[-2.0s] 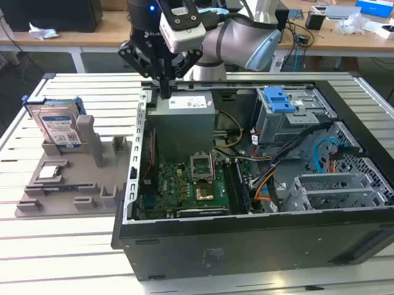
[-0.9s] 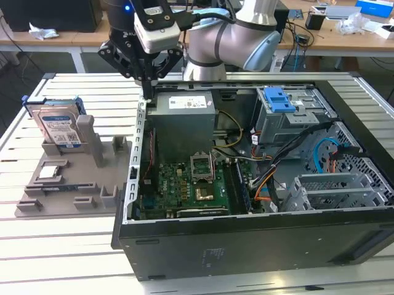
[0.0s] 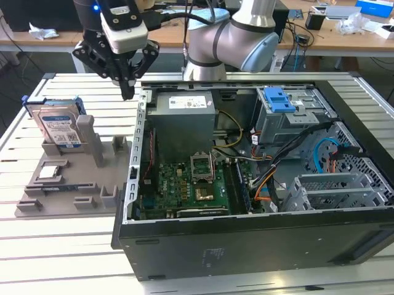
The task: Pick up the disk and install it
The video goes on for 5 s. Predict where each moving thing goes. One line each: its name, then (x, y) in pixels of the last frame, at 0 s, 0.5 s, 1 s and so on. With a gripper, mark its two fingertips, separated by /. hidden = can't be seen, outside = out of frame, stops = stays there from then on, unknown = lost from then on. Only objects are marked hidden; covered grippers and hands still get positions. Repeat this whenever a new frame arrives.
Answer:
black two-finger gripper: (126, 100)/(130, 99) (115, 100)/(120, 99) (105, 100)/(109, 99) (94, 100)/(99, 99) (83, 100)/(88, 99) (73, 100)/(77, 99) (62, 100)/(67, 99) (51, 100)/(56, 99) (44, 100)/(49, 99) (38, 100)/(42, 99) (32, 100)/(36, 99)

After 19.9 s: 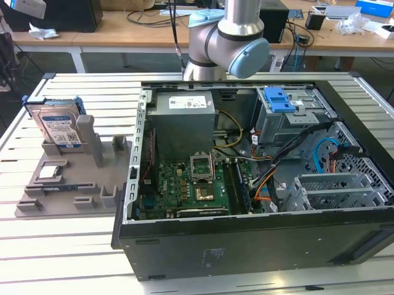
black two-finger gripper: (20, 101)/(21, 98) (20, 101)/(21, 98) (20, 101)/(22, 98) (20, 101)/(22, 98) (19, 102)/(23, 97) (17, 103)/(24, 95) (16, 104)/(26, 93) (15, 105)/(27, 91) (16, 106)/(28, 91) stops

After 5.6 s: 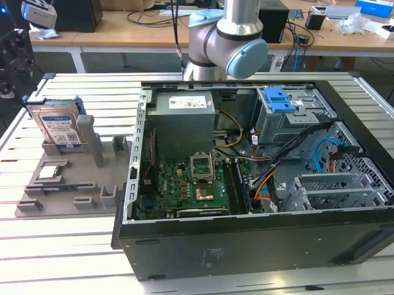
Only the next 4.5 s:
black two-finger gripper: (20, 106)/(31, 91) (25, 106)/(36, 91) (30, 106)/(41, 91) (33, 108)/(44, 93) (37, 111)/(47, 96) (40, 114)/(50, 99) (43, 117)/(52, 101) (44, 121)/(53, 105) (45, 123)/(53, 110) (46, 124)/(52, 114)

